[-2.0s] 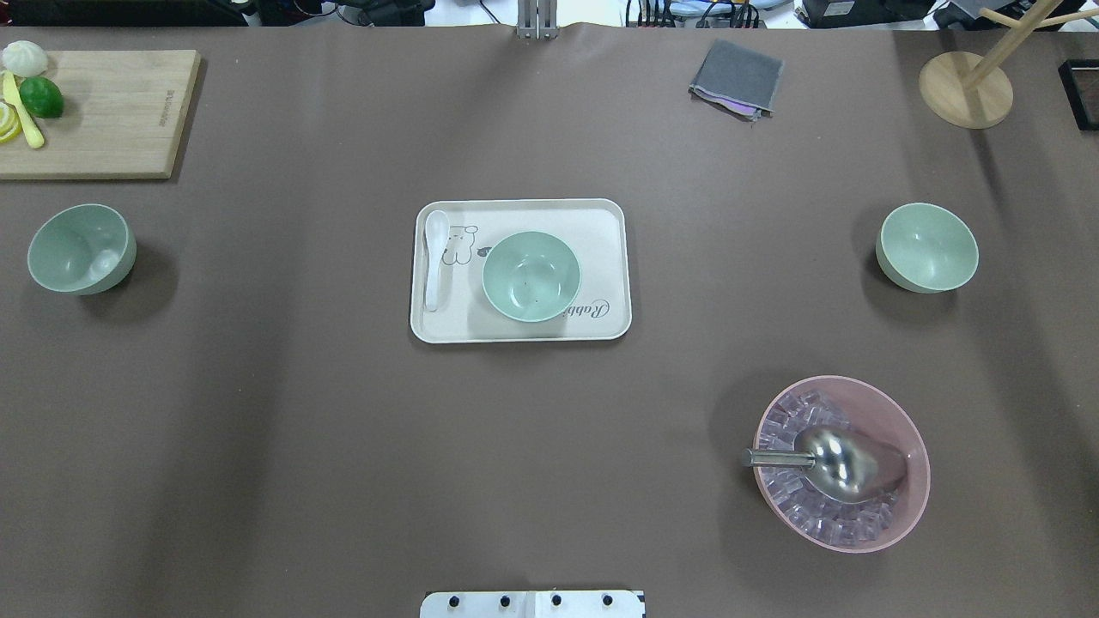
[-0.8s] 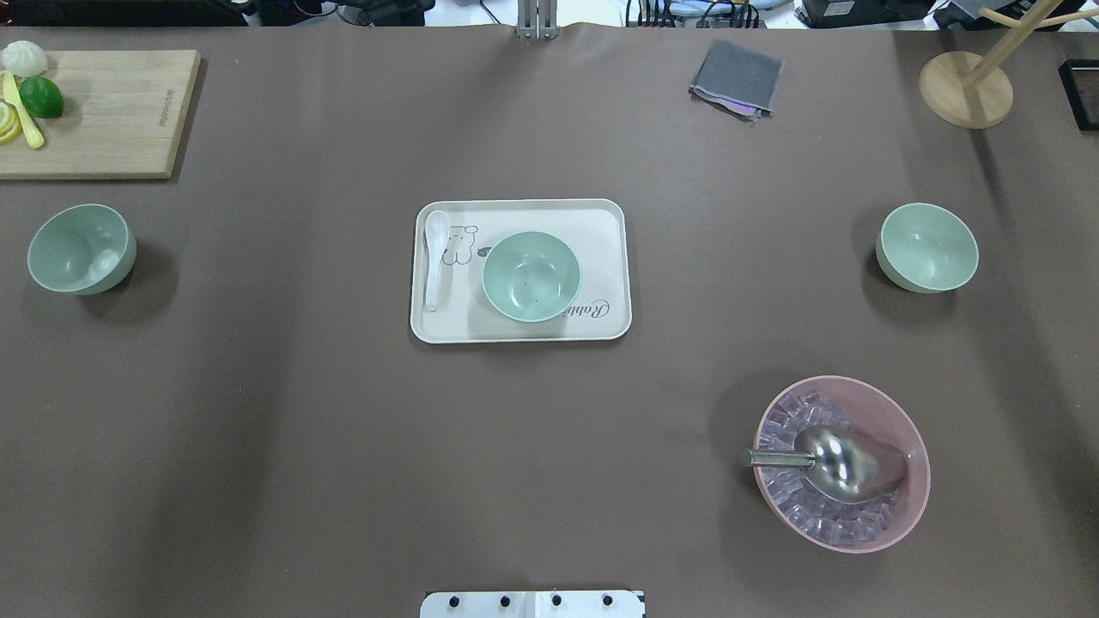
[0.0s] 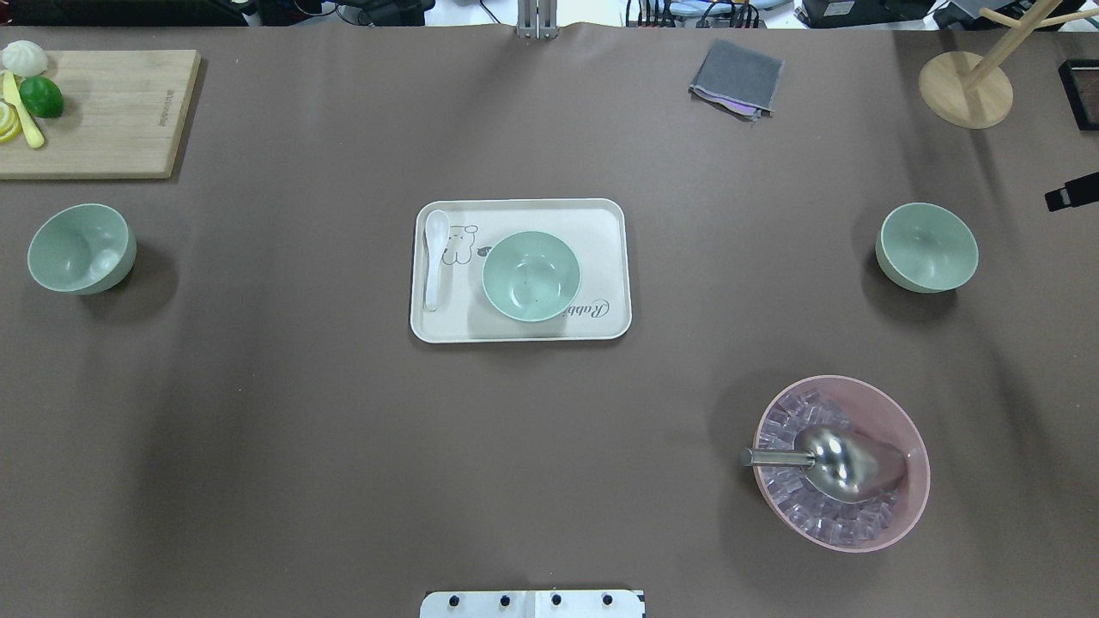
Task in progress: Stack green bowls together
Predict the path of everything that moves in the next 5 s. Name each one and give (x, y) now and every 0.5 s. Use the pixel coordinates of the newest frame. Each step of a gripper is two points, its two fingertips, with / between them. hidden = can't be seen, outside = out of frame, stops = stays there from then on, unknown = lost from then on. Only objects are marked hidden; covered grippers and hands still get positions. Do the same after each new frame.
light green bowl: (82, 249) (82, 249) (82, 249) (83, 250) (101, 243) (154, 221) (210, 201) (339, 210) (471, 233) (523, 253) (527, 261)
robot's left gripper: outside outside outside/(36, 230) (21, 238)/(51, 243) (37, 243)/(46, 244) (55, 230)/(58, 230) (153, 205)/(156, 205) (321, 227)/(324, 226) (440, 250)/(443, 250) (467, 273)/(470, 272) (471, 281)/(474, 280)
robot's right gripper: (1040, 208)/outside (1008, 227)/(1071, 216) (1001, 227)/(1064, 217) (1001, 226)/(1065, 216) (1002, 226)/(1066, 216) (1001, 228)/(1065, 218) (1002, 234)/(1065, 224) stops

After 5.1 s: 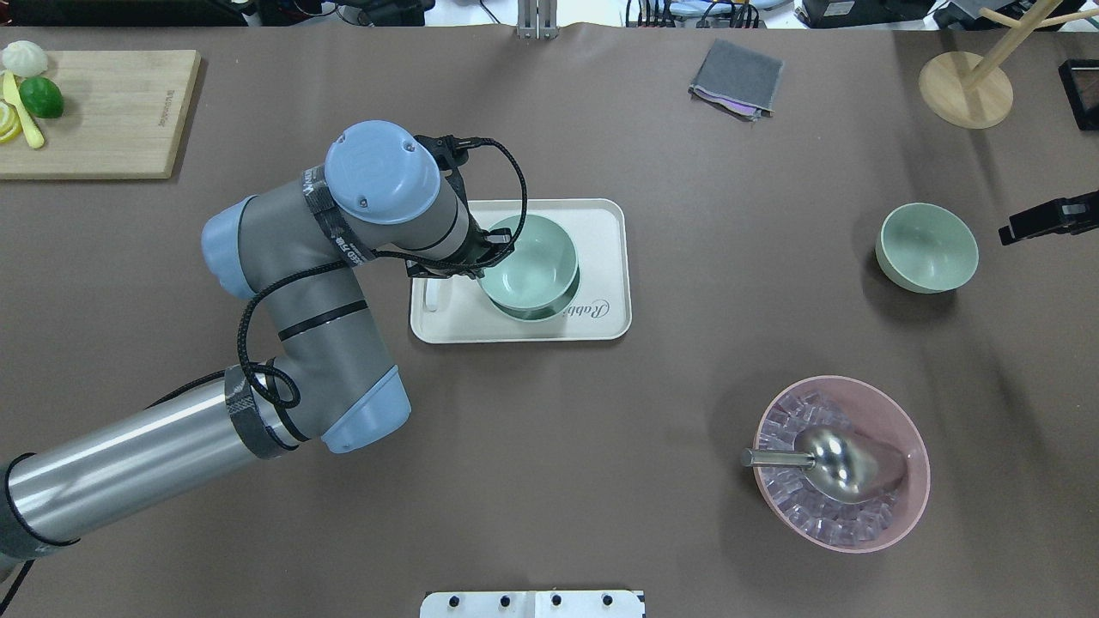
robot's left gripper: (471, 281)/(474, 280) (469, 284)/(472, 283) (472, 290)/(475, 290) (475, 291)/(478, 290) (476, 291)/(479, 290) (476, 291)/(479, 291) (475, 290)/(489, 287) (414, 278)/(479, 268) (202, 224)/(272, 233) outside outside
robot's right gripper: (1002, 239)/(1066, 230) (1002, 240)/(1065, 230) (1002, 240)/(1065, 230) (1002, 241)/(1066, 231) (1002, 240)/(1065, 231) (1002, 240)/(1066, 231) (1001, 239)/(1065, 230) (995, 232)/(1057, 221) (990, 224)/(1051, 210) (999, 232)/(1060, 221) (1010, 245)/(1072, 235)

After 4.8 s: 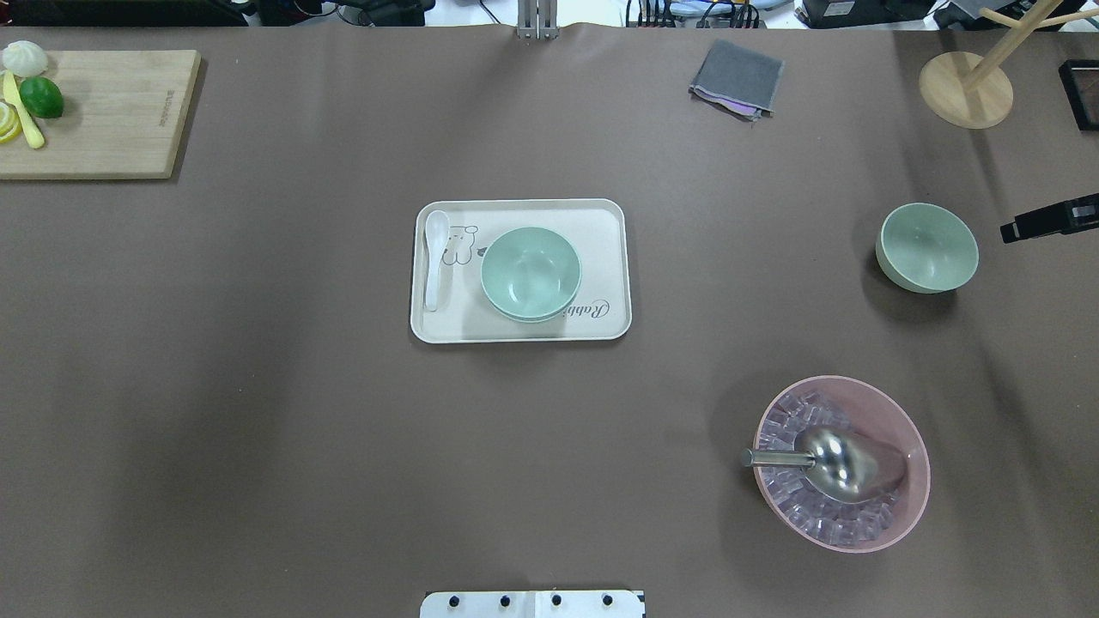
light green bowl: (927, 247) (927, 247) (927, 247) (927, 247) (927, 247) (927, 247) (930, 256) (909, 219) (876, 169) (761, 143) (631, 174)
robot's right gripper: (1004, 238)/(1066, 227) (1014, 250)/(1076, 240) (999, 243)/(1058, 236) (959, 242)/(1010, 236) (960, 252)/(994, 247) (958, 256)/(988, 252) (966, 257)/(969, 257) (951, 244)/(954, 244) (920, 176)/(923, 175) (812, 147)/(815, 148) (687, 176)/(690, 176)

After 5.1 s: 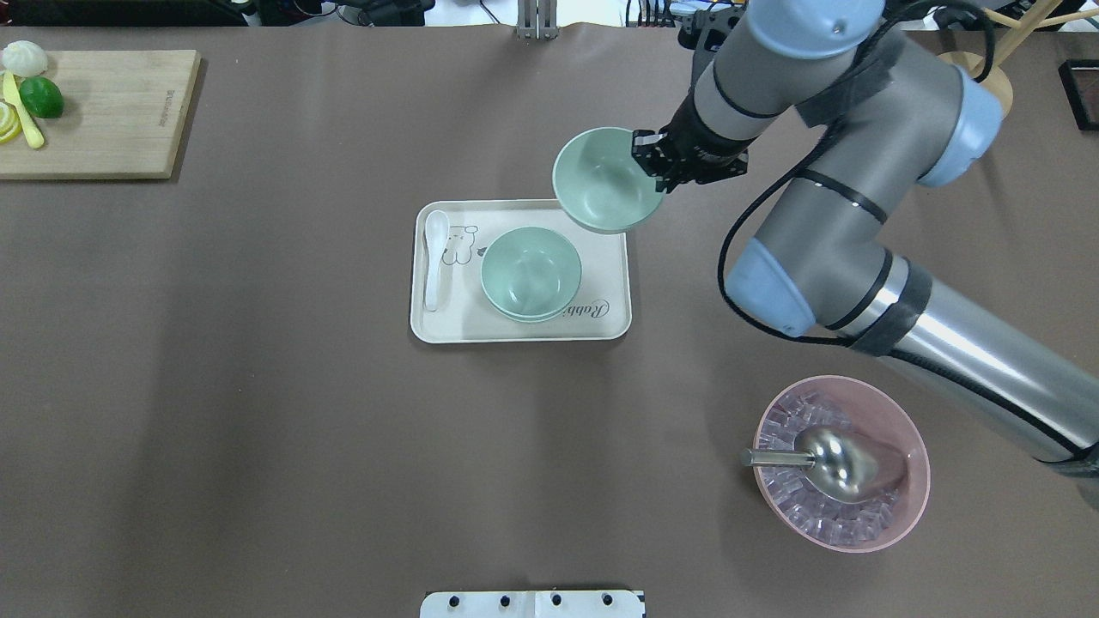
light green bowl: (608, 180) (536, 232) (523, 252) (522, 259) (527, 265) stops
robot's right gripper: (667, 185)/(670, 185) (588, 238)/(591, 239) (573, 259)/(576, 259) (568, 263)/(572, 263) (576, 270)/(579, 270) (574, 272)/(578, 273) (562, 268)/(589, 270) (560, 239)/(625, 241) (645, 190)/(710, 187) (814, 167)/(878, 156) (1012, 235)/(1083, 226)

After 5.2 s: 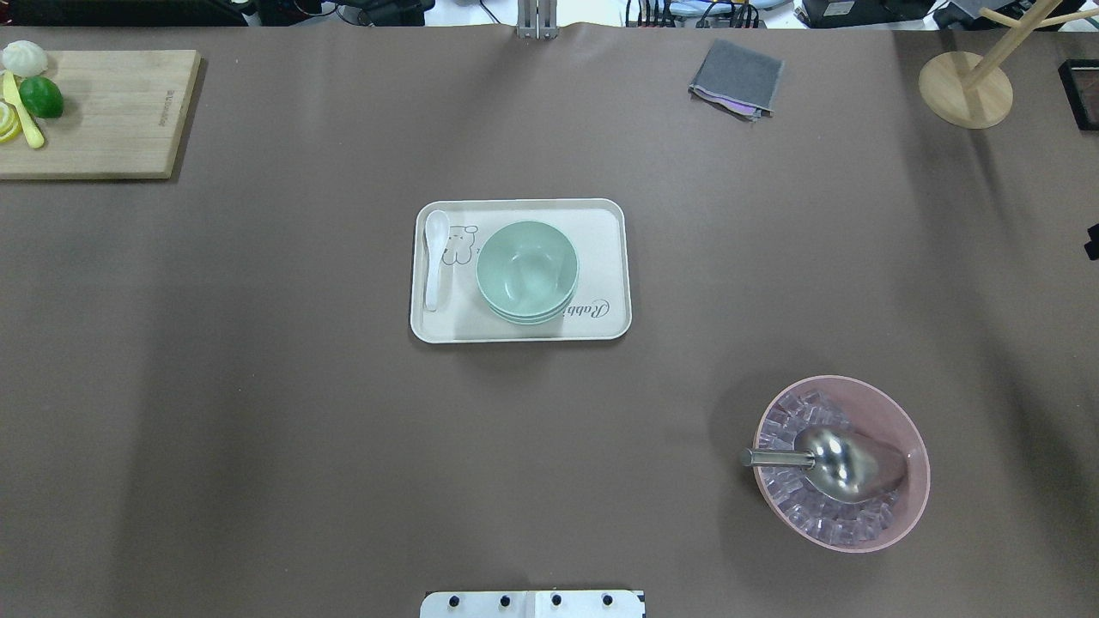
robot's right gripper: (1082, 254)/outside outside outside outside outside outside stops

